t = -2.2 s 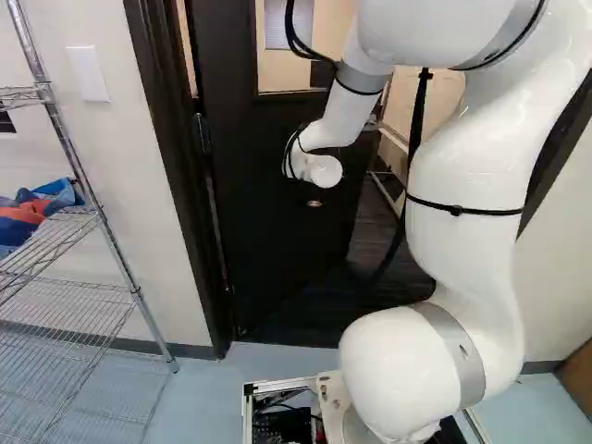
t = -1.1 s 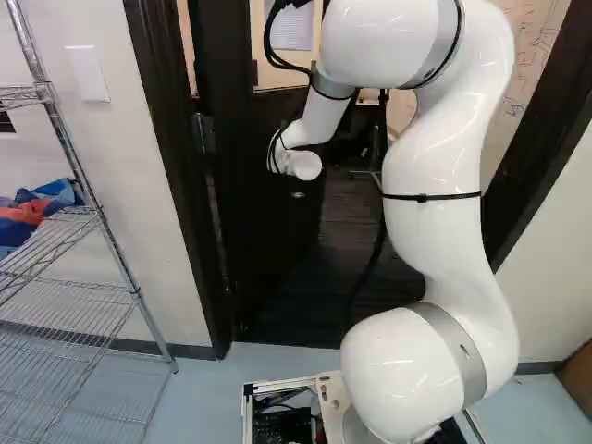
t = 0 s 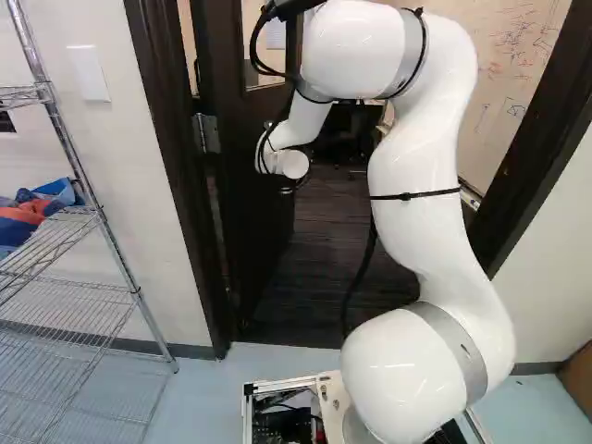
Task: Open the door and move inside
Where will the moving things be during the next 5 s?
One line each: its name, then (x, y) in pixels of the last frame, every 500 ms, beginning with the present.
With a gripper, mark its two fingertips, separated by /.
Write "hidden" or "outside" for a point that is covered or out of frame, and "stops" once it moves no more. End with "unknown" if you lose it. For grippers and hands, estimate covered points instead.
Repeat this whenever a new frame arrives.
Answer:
dark wooden door with window: (249, 142) (243, 141) (236, 141) (230, 141) stops
robot's right gripper: (263, 156)/(293, 158) (256, 156)/(286, 157) (249, 155)/(279, 156) (245, 155)/(275, 155) (247, 155)/(277, 155) (258, 157)/(288, 157) (267, 160)/(298, 159) (273, 164)/(305, 162) (280, 169)/(312, 165) (291, 173)/(324, 169) (295, 175)/(329, 171)

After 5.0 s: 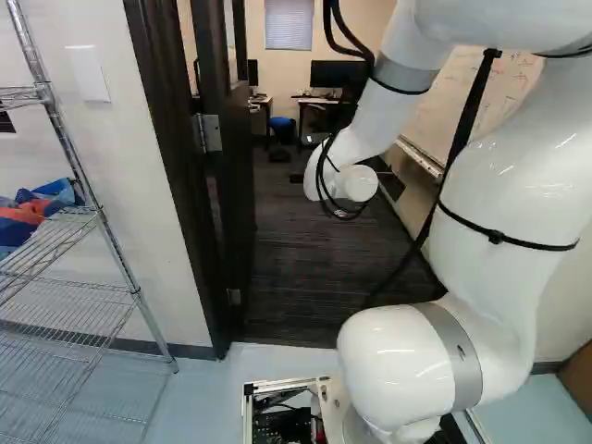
dark wooden door with window: (229, 141) (229, 141) (229, 141) (229, 141) (229, 141) (229, 141) (222, 145) (193, 155) (166, 166) (145, 179) (129, 190)
robot's right gripper: (295, 175)/(329, 171) (296, 178)/(331, 175) (300, 186)/(337, 183) (304, 195)/(343, 193) (306, 200)/(346, 198) stops

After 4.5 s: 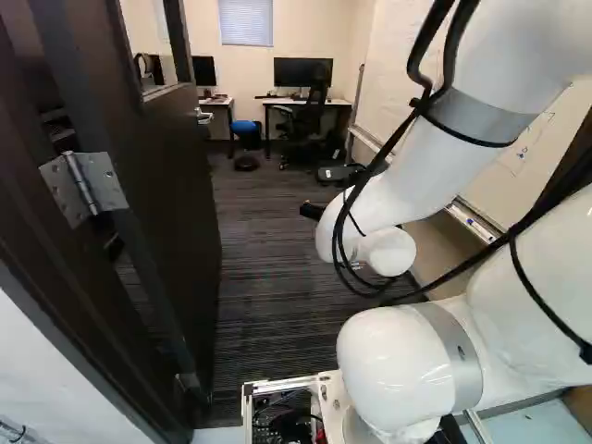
dark wooden door with window: (145, 179) (129, 190) (114, 207) (100, 230) (96, 239) (91, 242) (84, 249) (77, 258) (68, 290) (58, 338) (52, 375)

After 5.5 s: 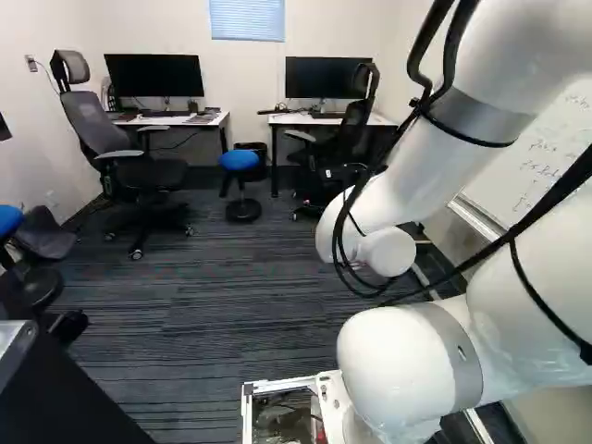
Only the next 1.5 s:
dark wooden door with window: (50, 400) (32, 416) (18, 430) (16, 431)

